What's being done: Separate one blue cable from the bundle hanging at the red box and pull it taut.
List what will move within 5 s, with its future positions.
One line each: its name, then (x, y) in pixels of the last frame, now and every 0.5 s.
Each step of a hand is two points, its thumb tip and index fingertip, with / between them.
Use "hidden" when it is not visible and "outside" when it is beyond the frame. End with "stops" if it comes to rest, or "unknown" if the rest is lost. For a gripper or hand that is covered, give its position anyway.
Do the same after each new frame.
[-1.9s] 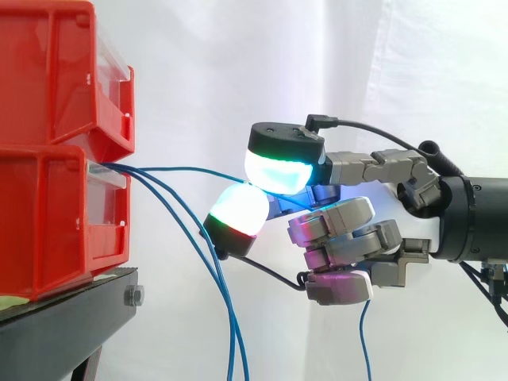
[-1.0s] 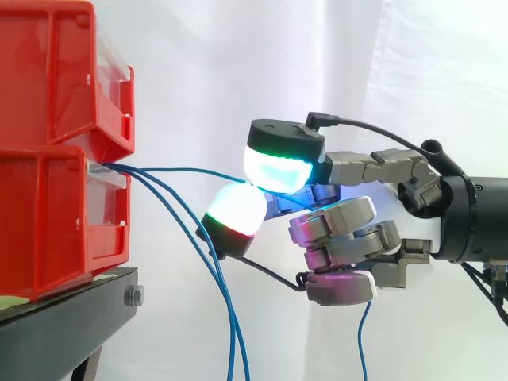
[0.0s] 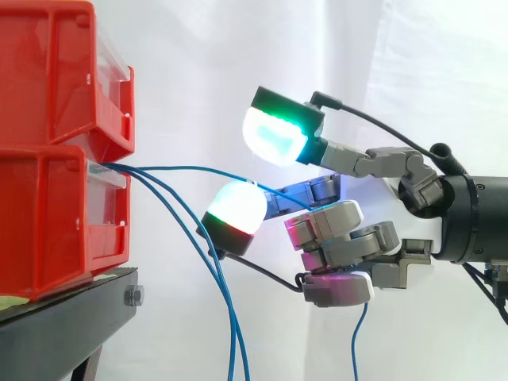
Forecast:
blue cable: (268, 190) (266, 191) (268, 197) (272, 204) (275, 212) (287, 214) (288, 204) (290, 192) (287, 181) (283, 179) (283, 189)
five-fingered robot hand: (254, 143)/(249, 190) (252, 162)/(244, 191) (253, 177)/(243, 194) (256, 190)/(245, 200) (260, 199)/(250, 208) (281, 208)/(271, 215) (300, 192)/(284, 211) (292, 158)/(283, 197) (280, 144)/(275, 183) (279, 154)/(271, 181) (280, 168)/(272, 193)

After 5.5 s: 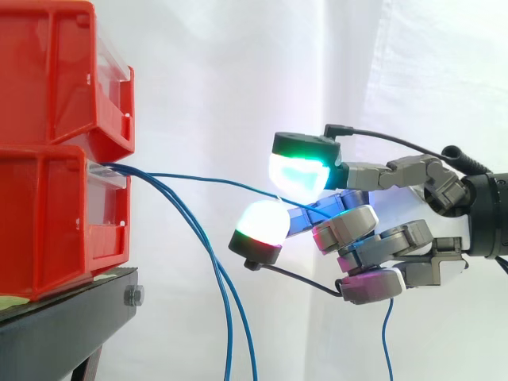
blue cable: (283, 199) (283, 198) (284, 198) (291, 196) (296, 194) (298, 192) (296, 191) (290, 190) (291, 198) (293, 207) (295, 215)
five-fingered robot hand: (280, 183)/(273, 206) (281, 186)/(272, 204) (284, 189)/(271, 202) (289, 187)/(279, 199) (292, 186)/(285, 196) (293, 184)/(286, 193) (294, 184)/(288, 193) (295, 186)/(291, 197) (298, 194)/(294, 205) (301, 204)/(298, 215) (303, 212)/(301, 223)

